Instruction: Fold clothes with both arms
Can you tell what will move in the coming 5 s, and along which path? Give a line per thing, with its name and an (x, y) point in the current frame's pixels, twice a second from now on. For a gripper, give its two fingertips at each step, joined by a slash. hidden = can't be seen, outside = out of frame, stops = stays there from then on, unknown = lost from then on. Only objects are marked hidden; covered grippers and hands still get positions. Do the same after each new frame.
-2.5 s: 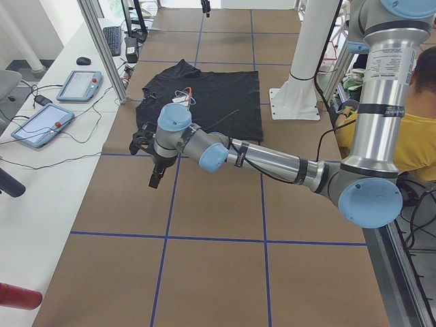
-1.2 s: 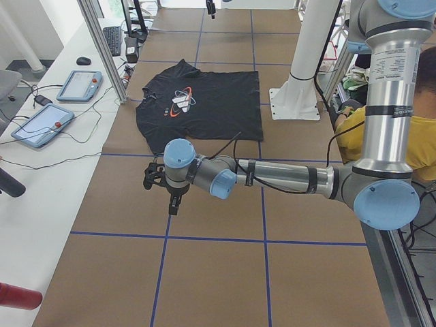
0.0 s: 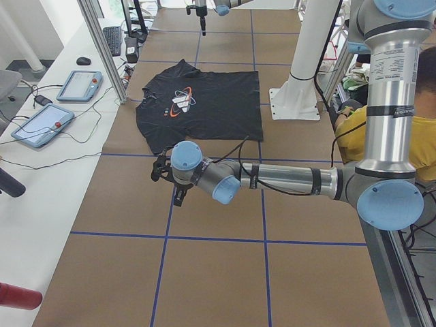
robot's left gripper: (180, 199)/(188, 178) (180, 195)/(188, 174) (179, 191)/(187, 170) (180, 192)/(187, 171) (180, 194)/(187, 173) (180, 195)/(187, 174) (180, 197)/(187, 176) (180, 197)/(187, 176) (173, 190)/(181, 169) (158, 167)/(169, 150) (148, 162)/(158, 147)
robot's right gripper: (202, 39)/(203, 34) (189, 54)/(190, 50) (185, 60)/(185, 56) (185, 62)/(186, 58) (185, 62)/(185, 60) (184, 60)/(184, 60) (178, 69)/(178, 69) (179, 79)/(179, 79) (181, 84)/(182, 82) (182, 84)/(185, 79) (189, 80)/(192, 75)

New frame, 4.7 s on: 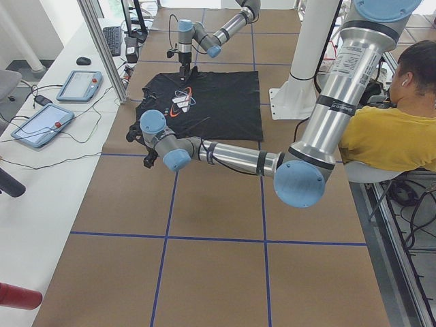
robot's left gripper: (152, 164)/(163, 147) (147, 162)/(157, 148) (148, 158)/(156, 145) (151, 156)/(157, 146) (153, 156)/(158, 148) (155, 149)/(155, 149) (162, 124)/(162, 124) (166, 103)/(166, 103) (165, 104)/(166, 102) (173, 106)/(176, 91) (179, 108)/(182, 93)
robot's right gripper: (184, 84)/(187, 79) (192, 76)/(195, 73) (194, 75)/(197, 71) (194, 76)/(197, 72) (194, 77)/(197, 73) (194, 77)/(197, 73) (195, 71)/(197, 67) (195, 67)/(198, 63) (195, 67)/(198, 63) (213, 71)/(217, 68) (242, 69)/(247, 65)

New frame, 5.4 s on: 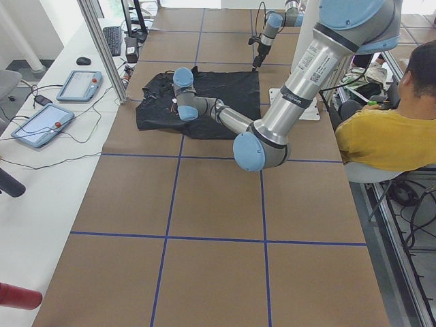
robot's left gripper: (179, 109)/(182, 93) (179, 109)/(182, 94) (179, 110)/(182, 94) (179, 111)/(182, 95) (179, 112)/(182, 97) (184, 110)/(184, 93) (219, 125)/(215, 109) (243, 133)/(237, 119) (259, 139)/(252, 126) (264, 141)/(257, 130) (263, 142)/(258, 133)

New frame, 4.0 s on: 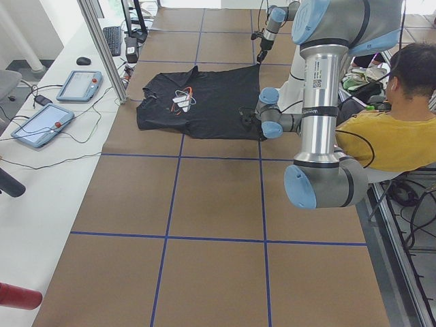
black printed T-shirt: (202, 103) (202, 103) (202, 103) (202, 103) (202, 101) (201, 100) (199, 100) (192, 101) (185, 101) stops
robot's left gripper: (259, 139)/(252, 126) (264, 141)/(257, 130) (263, 142)/(258, 133) (261, 139)/(260, 137) (263, 129)/(263, 128) (264, 113)/(264, 113) (236, 99)/(236, 99) (204, 105)/(204, 105) (185, 109)/(184, 109) (177, 111)/(177, 111) (169, 121)/(169, 121)
robot's right gripper: (258, 67)/(258, 67) (258, 67)/(258, 67) (258, 67)/(258, 67) (258, 67)/(258, 67) (259, 65)/(259, 65) (261, 57)/(262, 57) (243, 51)/(244, 51) (210, 52)/(211, 52) (194, 47)/(194, 47) (188, 51)/(188, 51) (181, 61)/(181, 61)

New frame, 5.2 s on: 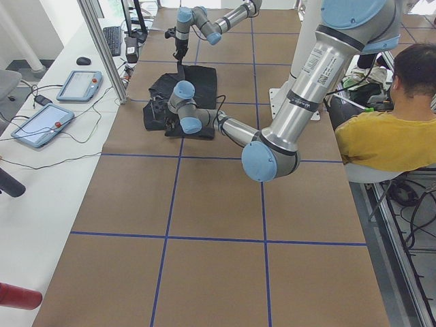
black printed T-shirt: (185, 102) (185, 102) (185, 102) (185, 102) (185, 102) (185, 102) (185, 102) (200, 97) (217, 91) (225, 90) (229, 90)
robot's left gripper: (166, 125)/(166, 124) (160, 131)/(159, 126) (159, 130)/(158, 125) (159, 130)/(158, 125) (159, 130)/(158, 125) (159, 130)/(158, 125) (159, 130)/(158, 125) (159, 127)/(158, 122) (162, 119)/(161, 114) (173, 119)/(172, 112) (190, 124)/(188, 117)
robot's right gripper: (180, 64)/(180, 63) (171, 68)/(173, 66) (169, 69)/(174, 66) (194, 65)/(200, 63) (207, 70)/(213, 68) (211, 75)/(216, 72) (214, 74)/(215, 73) (224, 69)/(224, 69) (259, 66)/(260, 66) (280, 69)/(283, 66) (266, 62)/(273, 59)

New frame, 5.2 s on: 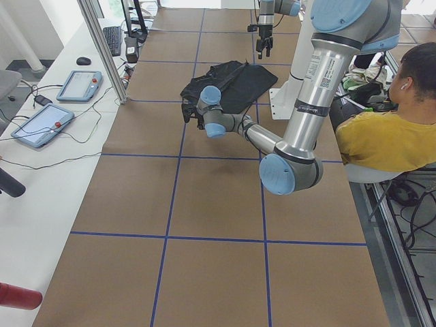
black printed T-shirt: (229, 90) (229, 90) (229, 90) (229, 90) (229, 89) (222, 92) (209, 97) (198, 102) (195, 105) (191, 108) (191, 108)
robot's left gripper: (201, 127)/(199, 119) (216, 130)/(213, 121) (220, 131)/(218, 123) (220, 128)/(219, 126) (219, 124)/(219, 124) (208, 124)/(208, 124) (174, 125)/(174, 125) (138, 115)/(138, 115) (132, 112)/(132, 111) (146, 127)/(148, 113) (161, 144)/(164, 127)
robot's right gripper: (259, 59)/(267, 57) (252, 59)/(260, 58) (251, 59)/(259, 58) (251, 59)/(258, 58) (250, 59)/(258, 58) (249, 58)/(256, 57) (248, 57)/(256, 56) (245, 56)/(253, 55) (240, 59)/(247, 59) (221, 77)/(229, 74) (201, 91)/(207, 83)

